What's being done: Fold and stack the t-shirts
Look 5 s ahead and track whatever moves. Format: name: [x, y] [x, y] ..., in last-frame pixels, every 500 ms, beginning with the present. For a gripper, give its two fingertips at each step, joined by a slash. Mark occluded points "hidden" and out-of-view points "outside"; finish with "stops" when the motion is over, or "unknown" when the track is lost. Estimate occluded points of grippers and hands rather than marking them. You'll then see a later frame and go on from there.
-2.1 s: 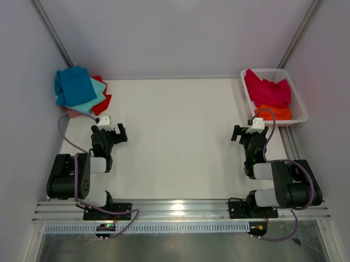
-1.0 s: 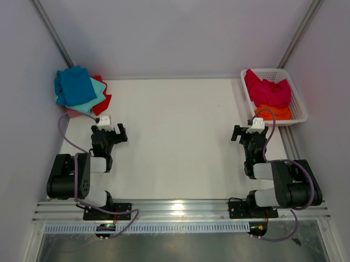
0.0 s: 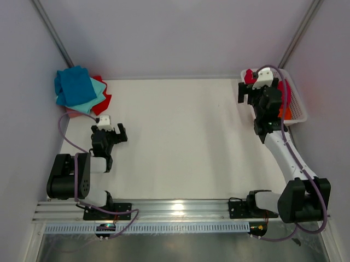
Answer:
robot's left gripper: [107, 130]/[124, 128] [107, 130]/[124, 128] [107, 130]/[124, 128] [107, 130]/[124, 128] [107, 130]/[124, 128] [107, 130]/[124, 128] [107, 130]/[124, 128] [107, 130]/[124, 128] [107, 130]/[124, 128] [105, 109]/[121, 109] [117, 71]/[130, 77]
robot's right gripper: [242, 88]/[264, 85] [273, 88]/[294, 95] [267, 90]/[280, 84] [256, 63]/[278, 58] [211, 83]/[220, 76] [253, 60]/[277, 63] [219, 85]/[231, 70] [232, 80]/[252, 72] [258, 74]/[283, 77] [240, 94]/[261, 90] [240, 88]/[261, 81]

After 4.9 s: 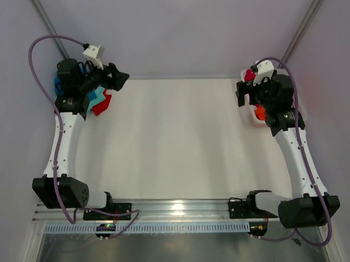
robot's left gripper: [115, 70]/[129, 75] [128, 102]/[140, 106] [125, 124]/[137, 129] [126, 127]/[138, 131] [127, 125]/[139, 129] [127, 126]/[139, 129] [128, 126]/[139, 129] [128, 128]/[139, 132] stops
robot's right gripper: [237, 92]/[258, 85] [253, 83]/[273, 80] [264, 78]/[281, 76] [274, 92]/[291, 92] [286, 103]/[303, 103] [283, 106]/[300, 106] [276, 101]/[292, 100] [274, 101]/[289, 100] [281, 103]/[281, 103] [282, 100]/[282, 100] [283, 65]/[283, 65]

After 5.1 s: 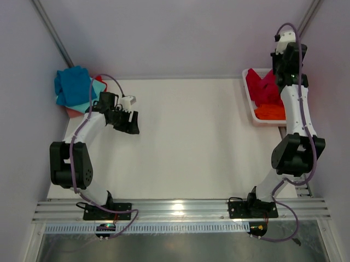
crimson t-shirt: [267, 88] [230, 97] [178, 146] [184, 153] [184, 152] [184, 151] [185, 149] [185, 148] [184, 145] [176, 124] [167, 84]
robot's left gripper: [129, 130]/[139, 133] [129, 131]/[139, 134] [129, 132]/[139, 135] [132, 129]/[144, 133] [146, 141]/[151, 152] [152, 141]/[160, 152] [161, 141]/[161, 141] [159, 134]/[159, 134] [150, 111]/[150, 111] [130, 79]/[130, 79] [115, 46]/[115, 46]
robot's right gripper: [280, 63]/[280, 63] [199, 67]/[199, 67] [183, 106]/[183, 106] [184, 112]/[184, 112] [182, 105]/[182, 105] [182, 103]/[182, 103] [183, 102]/[183, 102] [184, 103]/[184, 103] [186, 101]/[186, 101] [195, 84]/[195, 84] [195, 55]/[195, 55]

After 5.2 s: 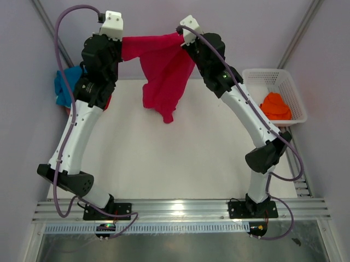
crimson t-shirt: [163, 69] [123, 104] [88, 140] [106, 143] [113, 142] [120, 142] [124, 143] stops
robot's left gripper: [109, 39]/[109, 39] [83, 45]/[83, 45] [91, 59]/[91, 59] [126, 74]/[126, 74] [142, 85]/[142, 85] [151, 87]/[151, 87] [167, 93]/[167, 93] [160, 91]/[160, 91] [158, 88]/[158, 88] [157, 87]/[157, 87] [158, 84]/[158, 84]
robot's right gripper: [196, 40]/[196, 40] [239, 27]/[239, 27] [212, 63]/[212, 63] [199, 88]/[199, 88] [187, 105]/[194, 96] [173, 125]/[179, 115] [165, 134]/[171, 123] [167, 126]/[176, 115] [169, 126]/[179, 117] [161, 137]/[167, 126] [161, 139]/[167, 128]

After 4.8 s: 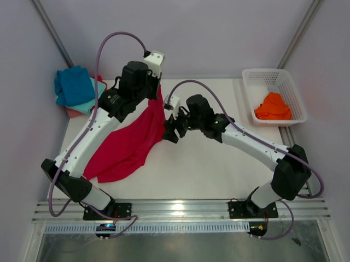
robot's left gripper: [158, 86]/[158, 86] [158, 85]/[158, 85] [158, 85]/[158, 85] [159, 87]/[159, 87] [185, 121]/[185, 121] [182, 125]/[191, 138] [148, 95]/[165, 107] [115, 99]/[134, 105] [99, 118]/[117, 121] [84, 129]/[102, 129] [84, 137]/[100, 137]
robot's right gripper: [162, 137]/[168, 126] [162, 139]/[166, 131] [166, 133]/[166, 133] [179, 106]/[179, 106] [202, 90]/[202, 89] [202, 90]/[203, 89] [194, 98]/[195, 97] [189, 111]/[192, 107] [199, 118]/[208, 111] [199, 127]/[207, 120] [196, 128]/[204, 120]

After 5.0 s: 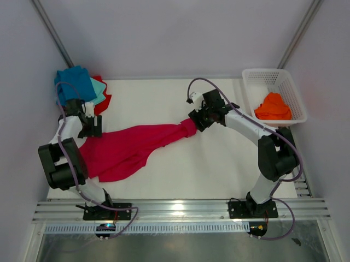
crimson t-shirt: [130, 148] [130, 148] [130, 148] [130, 148] [130, 148] [130, 148] [129, 148] [130, 140] [134, 105] [140, 89] [145, 100]
robot's left gripper: [84, 137]/[100, 137] [85, 141]/[100, 140] [94, 141]/[103, 140] [101, 140]/[101, 140] [100, 139]/[100, 139] [102, 139]/[102, 139] [103, 138]/[103, 138] [104, 130]/[104, 130] [100, 86]/[100, 86] [90, 66]/[90, 66] [99, 79]/[99, 79]
robot's right gripper: [196, 128]/[204, 120] [192, 123]/[199, 115] [194, 128]/[200, 120] [192, 131]/[198, 124] [186, 127]/[193, 120] [185, 135]/[191, 128] [191, 129]/[191, 129] [195, 121]/[195, 121] [198, 74]/[198, 74] [210, 58]/[210, 58] [217, 63]/[217, 63]

